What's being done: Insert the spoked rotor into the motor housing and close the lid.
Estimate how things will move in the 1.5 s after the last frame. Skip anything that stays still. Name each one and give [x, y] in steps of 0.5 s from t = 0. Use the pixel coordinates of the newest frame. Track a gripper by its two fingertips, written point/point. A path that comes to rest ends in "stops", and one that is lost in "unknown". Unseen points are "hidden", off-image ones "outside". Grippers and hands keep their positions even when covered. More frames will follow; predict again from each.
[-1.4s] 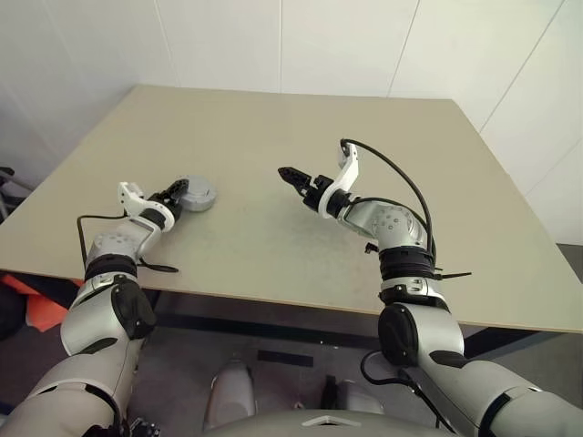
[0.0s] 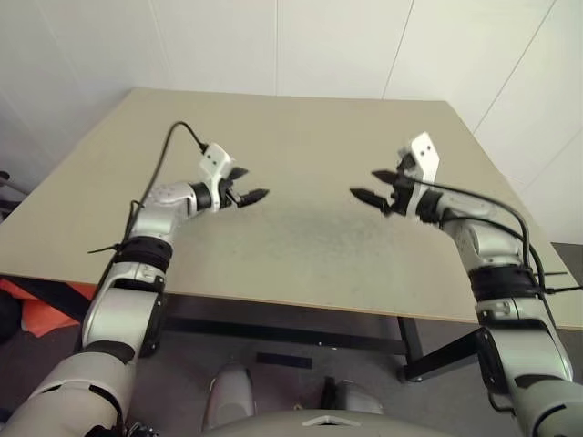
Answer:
left gripper: [269, 190]/[249, 170] [285, 208]/[267, 184] [288, 206]/[269, 184] [289, 205]/[269, 183]
right gripper: [350, 189]/[371, 172] [332, 216]/[352, 197] [332, 212]/[353, 193] [335, 209]/[356, 191]

